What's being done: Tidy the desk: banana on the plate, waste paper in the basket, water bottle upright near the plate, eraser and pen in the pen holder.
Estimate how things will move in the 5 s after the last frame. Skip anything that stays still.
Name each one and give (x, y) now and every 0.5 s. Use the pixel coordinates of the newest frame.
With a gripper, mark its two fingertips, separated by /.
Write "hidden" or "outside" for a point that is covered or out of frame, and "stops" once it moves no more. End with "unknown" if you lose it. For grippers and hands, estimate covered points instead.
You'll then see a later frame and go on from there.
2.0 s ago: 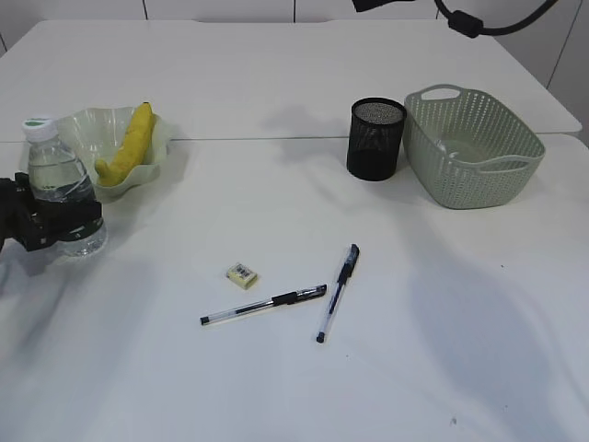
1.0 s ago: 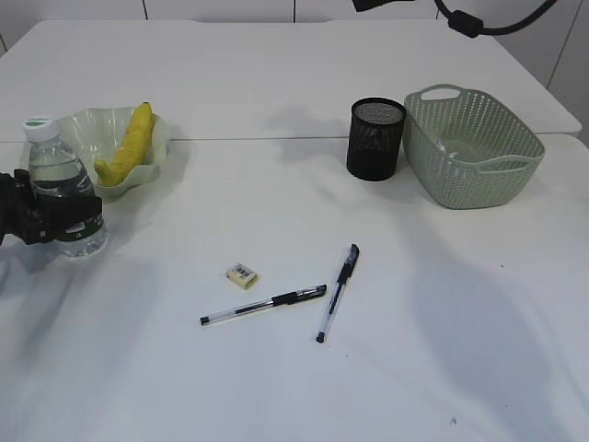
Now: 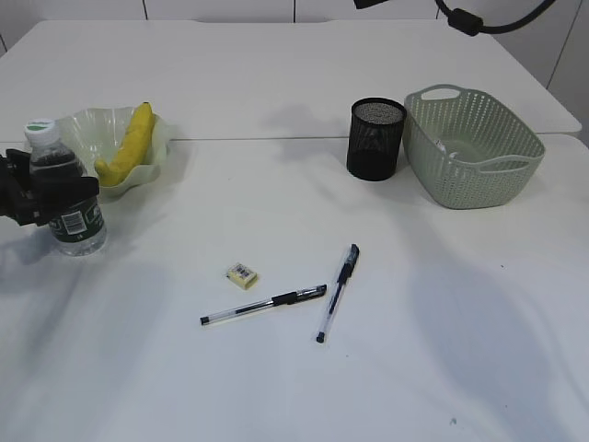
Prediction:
robot's left gripper: (65, 174)/(84, 191) (58, 154)/(77, 171) (42, 115)/(63, 135) (12, 45)/(35, 68) outside outside stops
robot's right gripper: outside outside outside outside outside outside outside (294, 34)/(318, 33) (292, 87)/(316, 80) (282, 158)/(305, 147) (270, 192)/(293, 180)

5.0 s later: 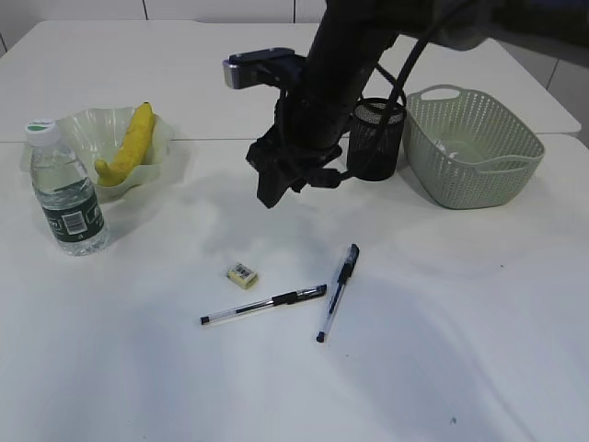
robot's right gripper: (267, 199)/(290, 187) (255, 228)/(278, 214) (253, 257)/(275, 243) (239, 261)/(262, 248) (232, 251)/(255, 238) (237, 254)/(259, 240) (238, 275)/(259, 261) (225, 277)/(248, 263) (224, 277)/(247, 263) (225, 274)/(248, 260) (223, 279)/(246, 264)

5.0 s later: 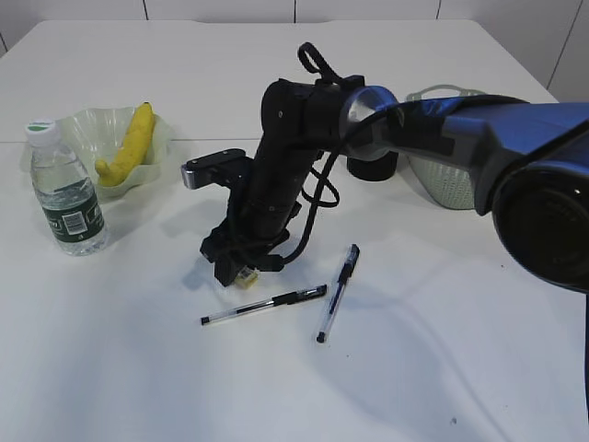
small yellow eraser: (242, 275) (242, 275) (244, 276) (249, 273) (255, 270) (258, 263) (248, 235) (238, 207) (230, 175) (266, 146) (297, 112)
robot's right gripper: (223, 279)/(246, 264) (223, 278)/(246, 264) (234, 278)/(255, 262) (247, 276)/(267, 259) (252, 274)/(267, 261) (256, 272)/(264, 264) (259, 271)/(266, 264) (233, 207)/(241, 201) (224, 174)/(232, 168) (260, 146)/(269, 140) (330, 109)/(340, 104)

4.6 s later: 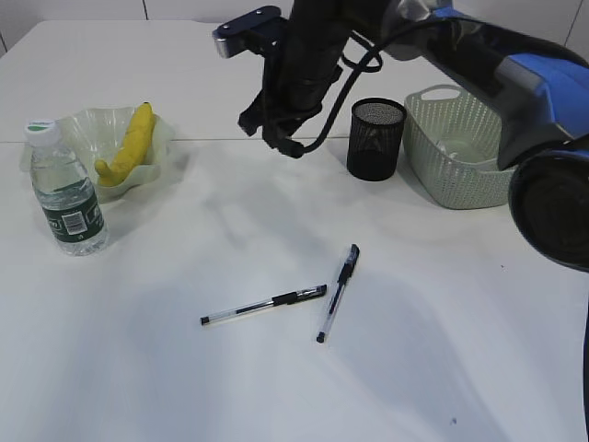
small yellow eraser: (275, 140) (303, 105) (330, 70) (368, 57) hidden hidden hidden hidden (366, 166) stops
robot's right gripper: (276, 139)/(284, 133) (339, 102)/(348, 98) (335, 65)/(345, 62) (371, 51)/(382, 49) (375, 82)/(385, 80) (373, 100)/(382, 98) (373, 113)/(382, 111) (370, 110)/(384, 107) (380, 107)/(397, 104) (382, 58)/(401, 56) (407, 2)/(429, 1)

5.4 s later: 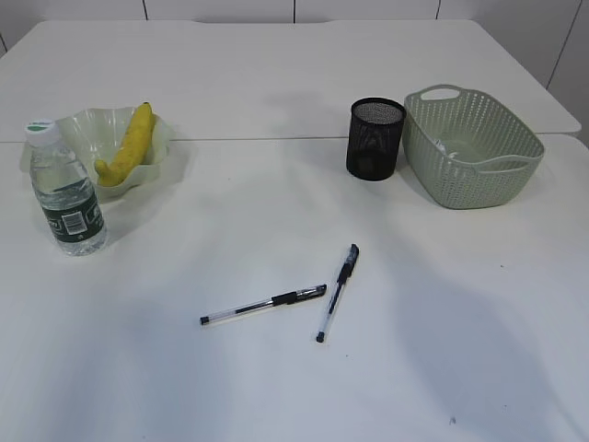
robot's right gripper: outside outside outside outside (530, 184)/(561, 196) (426, 199)/(449, 216) (401, 225)/(419, 238) (353, 228)/(370, 239) (353, 235)/(370, 245) (372, 235)/(391, 240) (356, 220)/(377, 223)

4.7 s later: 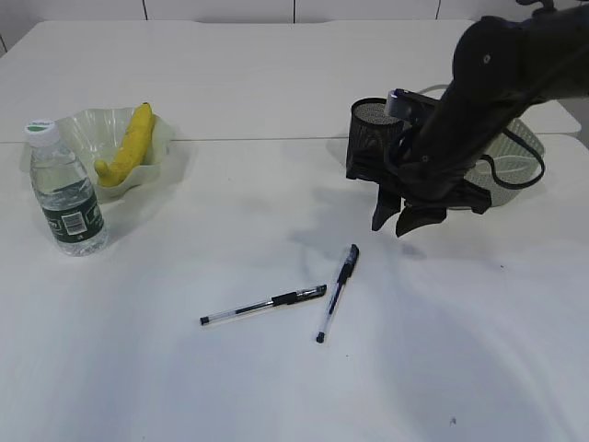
robot's right gripper: (374, 225)/(394, 231) (348, 223)/(368, 226) (344, 252)/(364, 257) (338, 255)/(358, 261) (338, 265)/(357, 270) (336, 264)/(355, 269) (336, 264)/(355, 269) (336, 264)/(355, 269) (339, 266)/(358, 270) (350, 269)/(370, 272) (348, 267)/(367, 271)

